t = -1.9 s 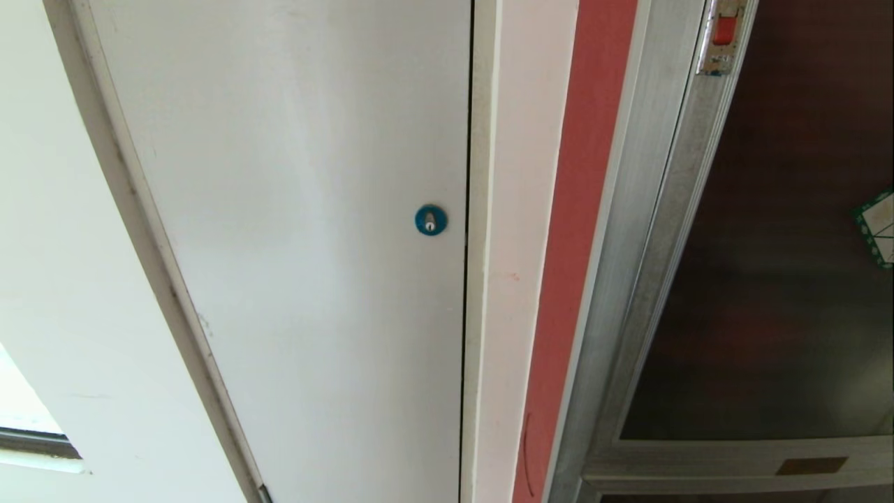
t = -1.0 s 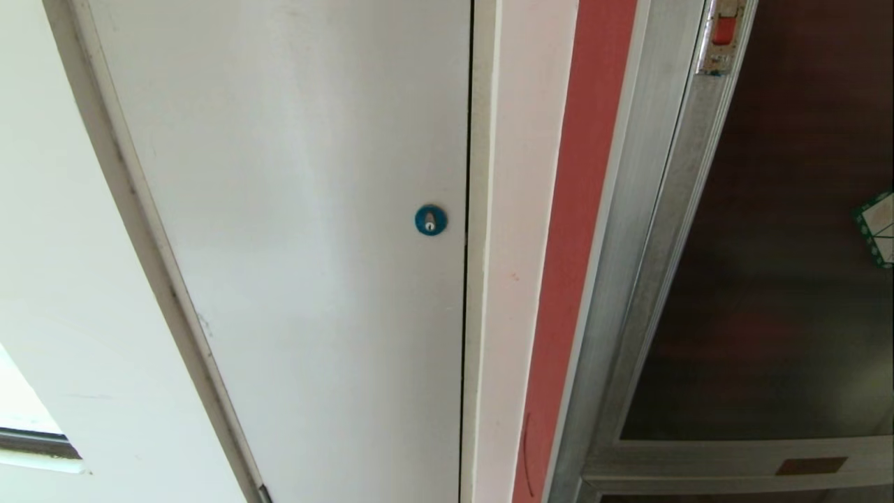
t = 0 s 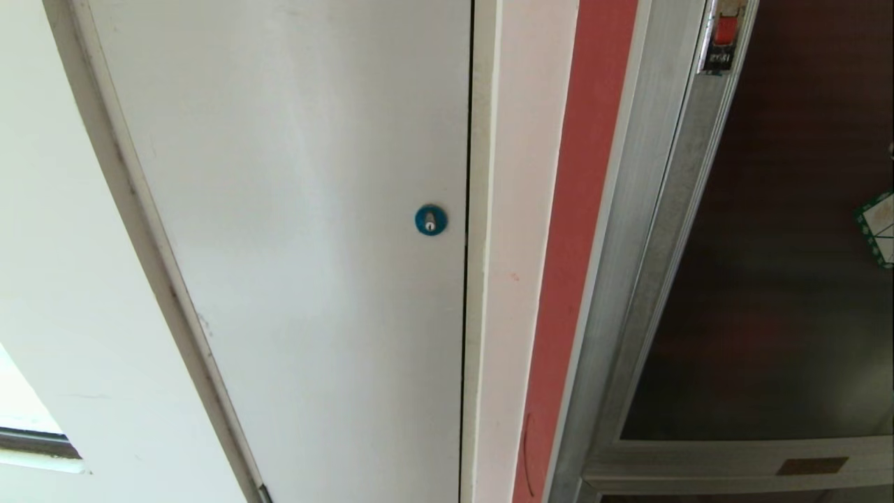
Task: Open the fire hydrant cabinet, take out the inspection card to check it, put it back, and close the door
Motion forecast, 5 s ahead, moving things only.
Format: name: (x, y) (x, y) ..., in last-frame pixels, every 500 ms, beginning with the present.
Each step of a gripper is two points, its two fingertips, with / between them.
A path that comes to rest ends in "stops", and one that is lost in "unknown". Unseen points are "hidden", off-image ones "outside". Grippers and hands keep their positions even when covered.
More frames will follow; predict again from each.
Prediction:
robot's right gripper: outside (781, 16)/(781, 16) (749, 26)/(750, 26) (760, 41)/(761, 41) (790, 34)/(791, 34) (781, 24)/(782, 25) (762, 34)/(763, 34) (769, 20)/(770, 20) (754, 38)/(755, 38) (758, 41)/(759, 41) (788, 87)/(789, 87)

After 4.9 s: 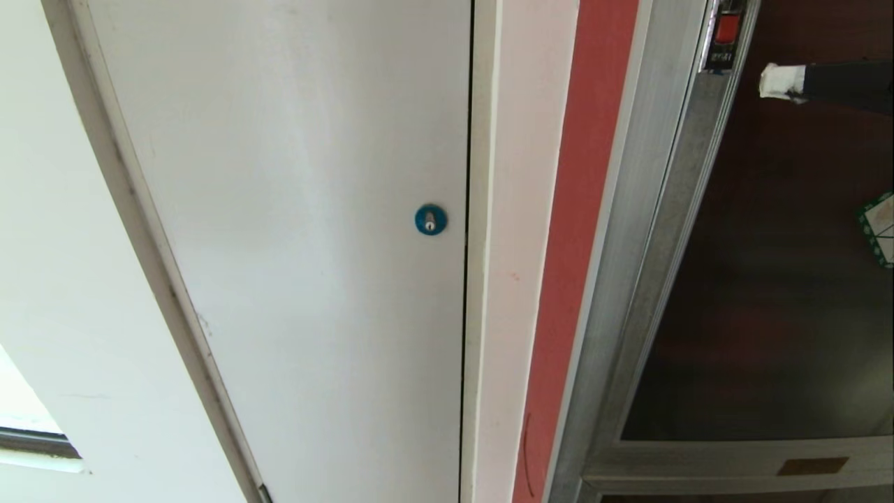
metal-framed glass cabinet door: (771, 254) (771, 254) (771, 254) (771, 254) (771, 254) (771, 254) (773, 257) (777, 263) (789, 282) (800, 300) (800, 300)
robot's right gripper: (792, 78)/(793, 78) (792, 49)/(794, 49) (794, 6)/(797, 7) (741, 6)/(808, 8) outside outside outside outside outside outside outside

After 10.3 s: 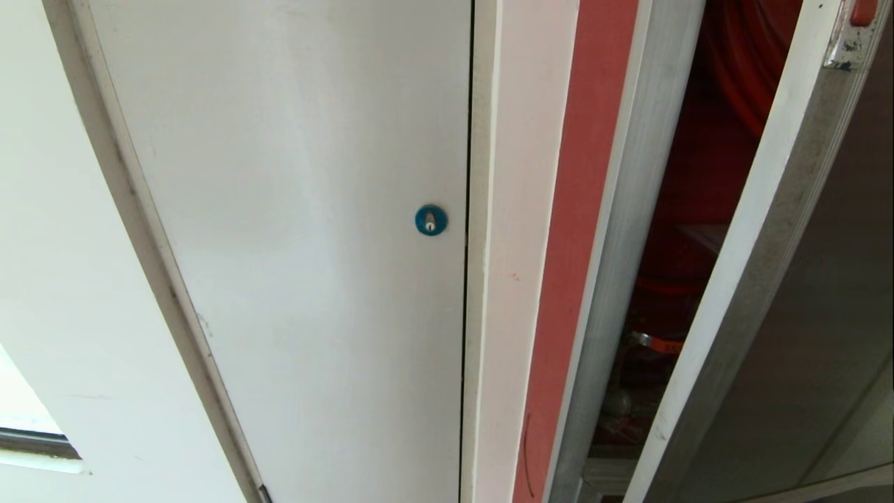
robot's left gripper: outside outside outside outside outside (302, 356)/(299, 363) (464, 358)/(464, 364) (504, 320)/(505, 323) (605, 324)/(609, 327) (651, 357)/(655, 360) (676, 374)/(680, 376)

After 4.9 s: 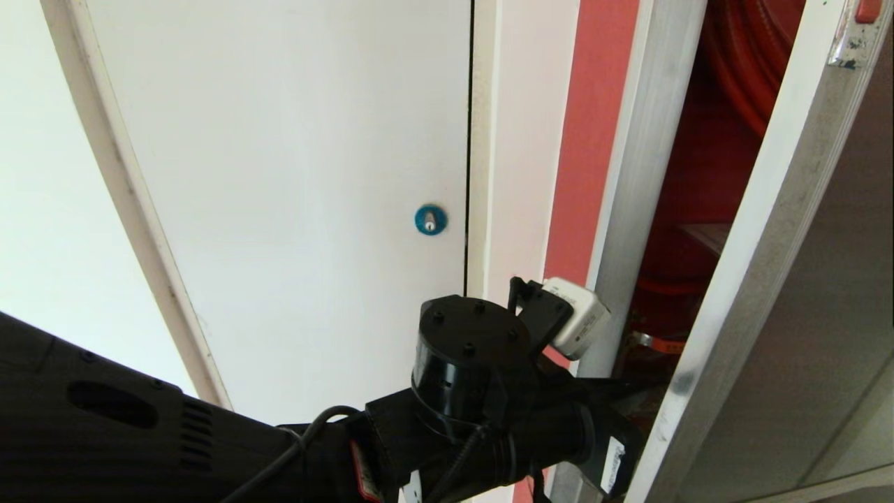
metal-framed glass cabinet door: (796, 296) (797, 297) (808, 319) (836, 389) (859, 458) hidden hidden hidden hidden hidden hidden
robot's left gripper: (673, 377)/(677, 379) (687, 387)/(691, 389) (726, 407)/(731, 410) (777, 451)/(783, 454) outside outside outside (783, 397)/(787, 400) (619, 345)/(622, 347) (473, 331)/(476, 332) (356, 313)/(359, 314)

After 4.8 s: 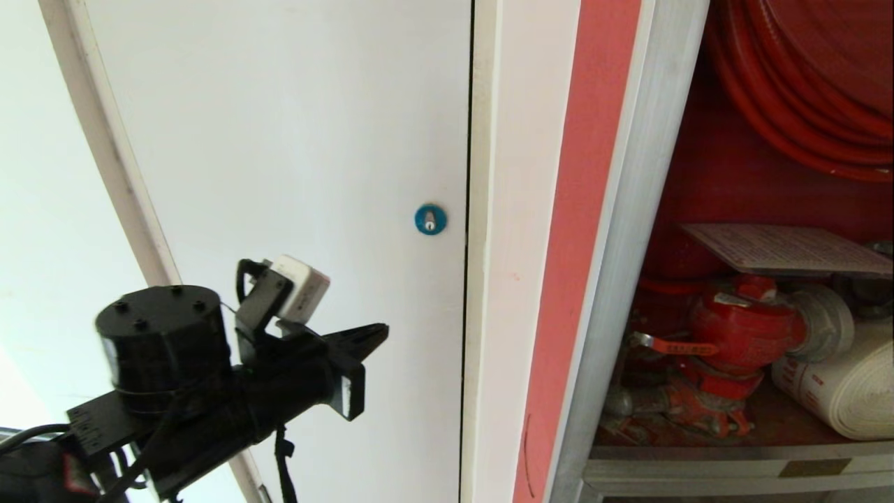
metal-framed glass cabinet door: hidden hidden hidden hidden hidden hidden hidden hidden (794, 242) (765, 196) (740, 156)
robot's left gripper: (407, 321)/(409, 322) (247, 286)/(250, 287) (11, 337)/(17, 337) outside outside outside stops

